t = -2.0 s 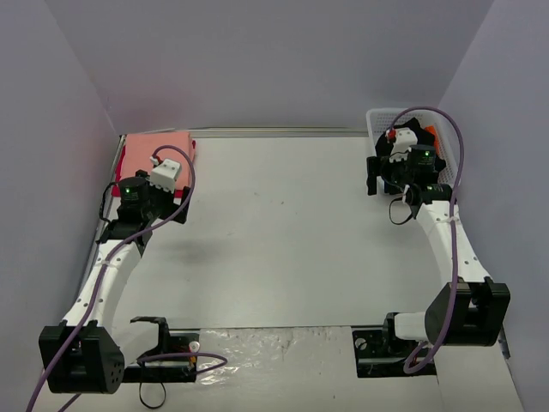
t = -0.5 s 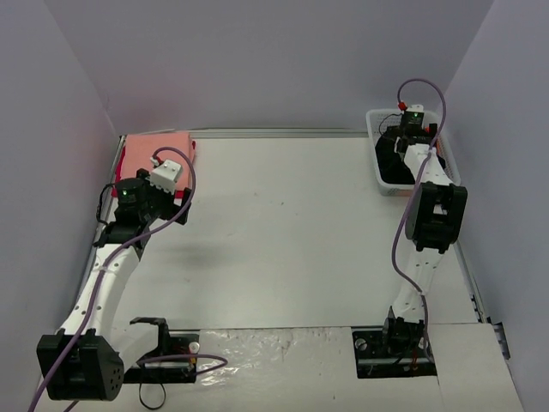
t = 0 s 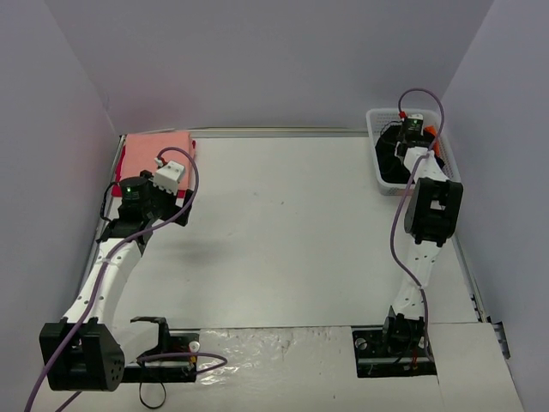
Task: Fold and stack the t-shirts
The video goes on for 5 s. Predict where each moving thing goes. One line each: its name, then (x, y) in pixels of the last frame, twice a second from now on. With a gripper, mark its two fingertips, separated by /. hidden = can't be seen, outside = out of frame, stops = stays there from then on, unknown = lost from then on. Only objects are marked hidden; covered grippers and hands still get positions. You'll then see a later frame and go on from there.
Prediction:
black t-shirt: (408, 157) (407, 154) (379, 146) (325, 187) (312, 202) (315, 205) (315, 206) (315, 206) (315, 206) (315, 206) (313, 201)
right gripper: (401, 148)/(402, 143) (396, 131)/(397, 126) (353, 104)/(355, 100) (313, 134)/(315, 130) (300, 154)/(302, 149) (328, 158)/(330, 154) (304, 172)/(291, 154) (295, 196)/(278, 182) (289, 210)/(272, 199) (283, 213)/(270, 206) (273, 194)/(270, 191)

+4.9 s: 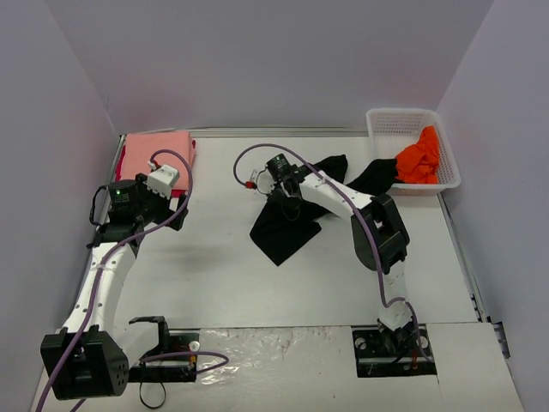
black t-shirt: (315, 205) (309, 191) (314, 186) (316, 187) (322, 191) (329, 194) (331, 196) (329, 197) (310, 190) (286, 169) (300, 180)
left gripper: (184, 199)/(177, 229) (184, 199)/(177, 229) (184, 199)/(177, 229) (204, 197)/(194, 226) (244, 197)/(233, 222) (279, 199)/(268, 219) (282, 209)/(275, 220) (270, 205)/(268, 210) (238, 173)/(236, 177) (213, 132)/(210, 135) (255, 114)/(253, 117)
right gripper: (279, 203)/(275, 200) (256, 170)/(254, 165) (299, 129)/(300, 125) (307, 131)/(309, 126) (333, 142)/(335, 137) (359, 150)/(361, 146) (359, 155)/(361, 150) (359, 156)/(360, 152) (356, 158)/(358, 154) (357, 154)/(358, 149) (367, 162)/(368, 157)

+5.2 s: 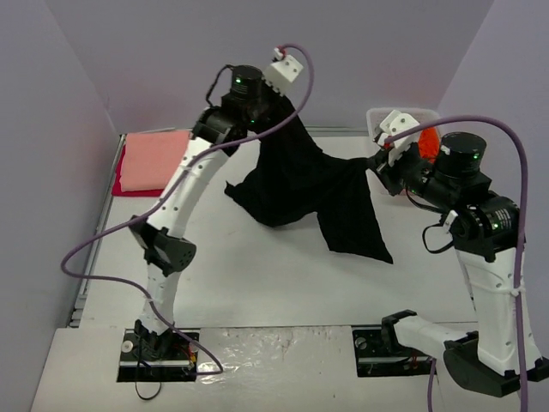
black t-shirt: (306, 184) (327, 214) (326, 221) (326, 222) (328, 224) (328, 224) (315, 212) (292, 189) (284, 199) (287, 221) (287, 230)
left gripper: (273, 106)/(270, 110) (335, 164)/(332, 167) (323, 175)/(330, 188) (290, 196)/(283, 215) (282, 207)/(270, 227) (281, 208)/(270, 227) (255, 203)/(252, 208) (211, 181)/(209, 184) (188, 198)/(185, 201) (189, 214)/(186, 217) (190, 231)/(188, 234)
right gripper: (371, 165)/(371, 161) (364, 170)/(366, 165) (358, 173)/(360, 169) (351, 172)/(353, 168) (348, 172)/(350, 168) (347, 173)/(349, 168) (352, 174)/(354, 170) (363, 174)/(364, 170) (374, 195)/(375, 191) (373, 202)/(374, 198) (370, 217)/(355, 195)

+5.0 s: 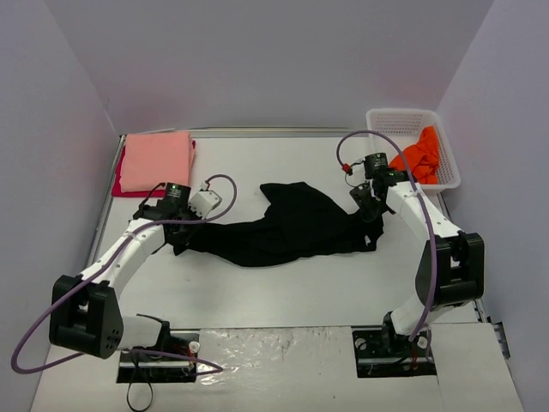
right gripper: (371, 218)/(357, 196) (342, 214)/(321, 196) (308, 231)/(288, 218) (302, 241)/(285, 231) (298, 230)/(294, 227) (313, 204)/(311, 201) (318, 204)/(312, 198) (317, 211)/(304, 201) (317, 219)/(296, 203) (304, 226)/(282, 212) (293, 222)/(286, 217)

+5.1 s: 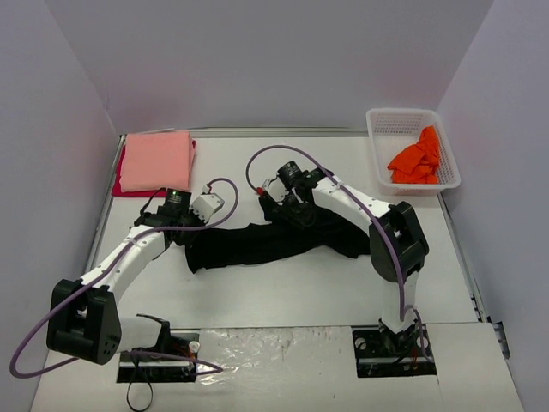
black t-shirt: (290, 232) (291, 230) (297, 224) (296, 223) (291, 224) (289, 225) stops
left gripper: (190, 235)/(188, 239) (190, 236)/(188, 239) (189, 236)/(186, 239) (184, 235)/(182, 238) (193, 244)/(183, 263) (205, 223)/(190, 242) (217, 191)/(198, 205) (211, 202)/(193, 217) (209, 190)/(191, 206) (209, 190)/(192, 205) (200, 185)/(187, 197)
right gripper: (292, 221)/(287, 218) (312, 202)/(308, 199) (344, 172)/(342, 168) (371, 165)/(371, 160) (374, 171)/(375, 166) (370, 175)/(371, 170) (365, 178)/(366, 173) (365, 178)/(365, 174) (363, 180)/(364, 176) (361, 182)/(362, 178) (361, 178)/(362, 173)

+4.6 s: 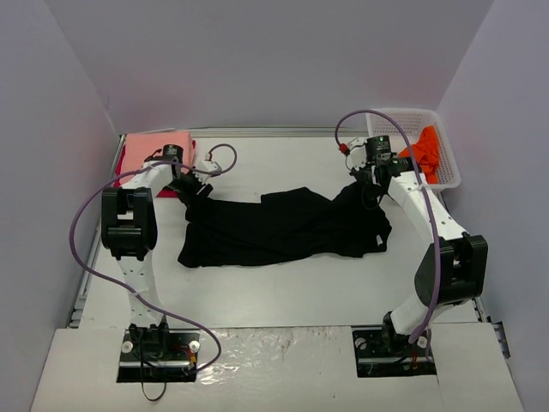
black t-shirt: (288, 226) (284, 222) (280, 219) (271, 194) (282, 188) (283, 197) (284, 215) (285, 233) (284, 238) stops
left gripper: (209, 190)/(192, 205) (197, 183)/(185, 194) (185, 177)/(179, 183) (161, 154)/(158, 157) (128, 162)/(126, 166) (115, 164)/(113, 170) (150, 180)/(143, 197) (186, 196)/(173, 223) (213, 194)/(198, 215) (234, 185)/(218, 196) (233, 186)/(218, 195)
right gripper: (360, 183)/(361, 179) (362, 176)/(363, 171) (363, 169)/(364, 164) (372, 144)/(373, 140) (423, 142)/(423, 137) (452, 128)/(452, 123) (418, 147)/(418, 142) (384, 166)/(385, 162) (371, 178)/(372, 174) (365, 186)/(366, 182) (364, 188)/(364, 184)

